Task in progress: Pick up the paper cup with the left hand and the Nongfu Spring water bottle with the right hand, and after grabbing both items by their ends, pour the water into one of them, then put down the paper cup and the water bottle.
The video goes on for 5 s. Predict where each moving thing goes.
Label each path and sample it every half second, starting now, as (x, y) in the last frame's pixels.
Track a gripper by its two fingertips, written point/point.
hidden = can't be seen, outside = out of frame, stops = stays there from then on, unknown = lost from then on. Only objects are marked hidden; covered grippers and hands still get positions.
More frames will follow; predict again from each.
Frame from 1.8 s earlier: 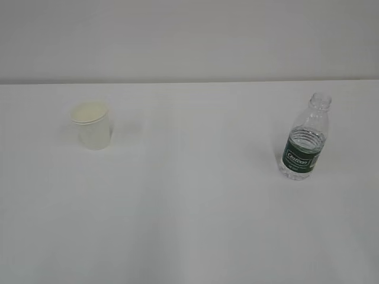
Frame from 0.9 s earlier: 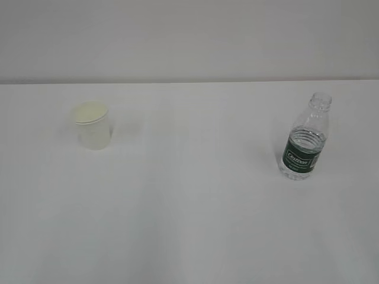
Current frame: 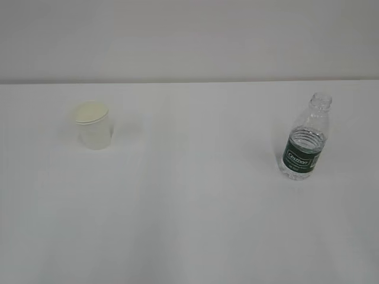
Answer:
robot's left gripper: outside outside outside outside outside outside outside outside outside outside/(18, 151) outside/(28, 162)
robot's right gripper: outside outside outside outside outside outside (372, 151)/outside (363, 144)/outside (364, 146)/outside (360, 151)/outside (342, 171)/(374, 163)

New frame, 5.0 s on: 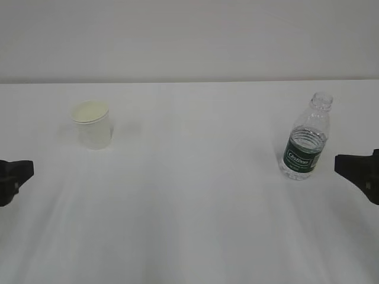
robot's left gripper: outside/(28, 162) (2, 184)/(33, 184) (18, 199)/(46, 204) (18, 194)/(46, 199) (30, 190)/(58, 195) (32, 187)/(59, 192) stops
robot's right gripper: (342, 171)/(374, 163) (343, 166)/(373, 159) (343, 166)/(373, 159) (342, 166)/(372, 159) (337, 170)/(366, 162) (336, 168)/(365, 159) (343, 171)/(373, 163) (359, 165)/outside (350, 146)/outside (331, 159)/(363, 149) (312, 166)/(348, 158)

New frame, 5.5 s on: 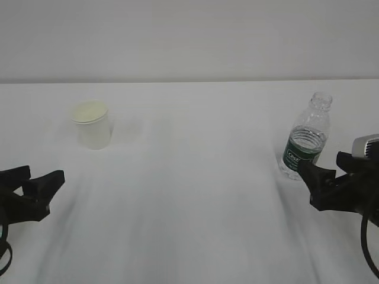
robot's left gripper: (32, 172)/(60, 175) (42, 168)/(69, 171) (58, 164)/(83, 167) (60, 156)/(85, 160) (60, 156)/(85, 160) (60, 156)/(85, 160) stops
robot's right gripper: (301, 168)/(334, 160) (306, 164)/(340, 158) (307, 169)/(341, 163) (299, 182)/(332, 176) (293, 175)/(325, 170) (288, 163)/(319, 158) (284, 165)/(314, 160) (281, 157)/(311, 152) (279, 152)/(308, 147) (282, 153)/(309, 148) (283, 153)/(307, 148)

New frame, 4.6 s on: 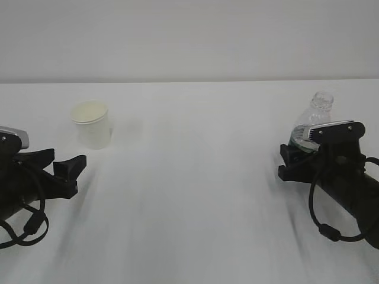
clear water bottle with green label: (307, 137) (306, 135) (304, 126) (307, 110) (309, 105) stops
robot's left gripper: (58, 155)/(83, 160) (57, 154)/(83, 159) (57, 154)/(83, 159) (51, 154)/(78, 158) (50, 154)/(76, 158) (63, 154)/(90, 158) (74, 135)/(102, 138) (80, 129)/(107, 132) (79, 127)/(105, 130) (84, 130)/(110, 132) (89, 125)/(114, 128)
robot's right gripper: (283, 153)/(308, 148) (282, 153)/(307, 148) (280, 144)/(305, 138) (281, 129)/(306, 121) (283, 124)/(309, 116) stops

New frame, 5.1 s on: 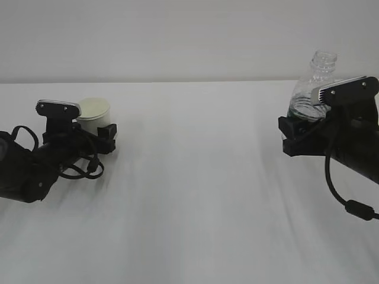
white paper cup: (95, 122) (95, 122) (95, 122) (95, 118) (98, 103) (120, 106) (137, 112) (151, 117) (171, 131) (190, 144) (200, 151)
clear water bottle with green label: (309, 104) (309, 104) (309, 104) (309, 104) (309, 104) (308, 104) (303, 106) (299, 113) (297, 114) (295, 109) (291, 110)
robot's left gripper: (90, 126)/(115, 128) (93, 118)/(117, 120) (93, 121)/(117, 124) (95, 119)/(115, 121) (100, 104)/(120, 108) (127, 107)/(144, 113) (148, 112)/(161, 121) (164, 117)/(174, 130) (187, 129)/(196, 144) (206, 143)/(214, 161) (217, 150)/(224, 170)
robot's right gripper: (282, 124)/(307, 116) (282, 124)/(307, 116) (282, 124)/(307, 116) (282, 124)/(307, 116) (282, 124)/(307, 116) (282, 124)/(307, 116) (278, 126)/(302, 117) (273, 137)/(296, 125) (275, 133)/(298, 120) (276, 133)/(297, 115) (274, 140)/(292, 118)

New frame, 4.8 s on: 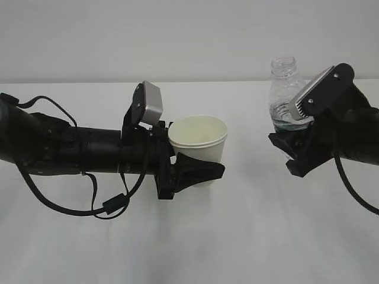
white paper cup: (198, 150) (204, 153) (213, 146) (218, 152) (222, 154) (224, 155) (226, 162) (233, 170) (232, 167) stops
clear water bottle with green label: (292, 111) (289, 109) (290, 103) (289, 110) (288, 110) (287, 109) (287, 111) (287, 103) (286, 107) (286, 111) (287, 113)
robot's left gripper: (215, 148)/(222, 168) (220, 153)/(227, 175) (227, 145)/(235, 167) (233, 152)/(240, 175) (234, 153)/(241, 176) (238, 153)/(244, 177) (240, 160)/(245, 184) (247, 168)/(251, 194) (247, 166)/(252, 191) (247, 164)/(252, 189) (247, 163)/(252, 187)
robot's right gripper: (274, 138)/(294, 117) (277, 137)/(293, 113) (282, 130)/(296, 103) (283, 135)/(292, 105) (282, 137)/(288, 106) (282, 132)/(286, 100) (283, 132)/(284, 100) (283, 121)/(283, 89) (284, 124)/(281, 93) (285, 126)/(280, 94) (286, 127)/(278, 96)

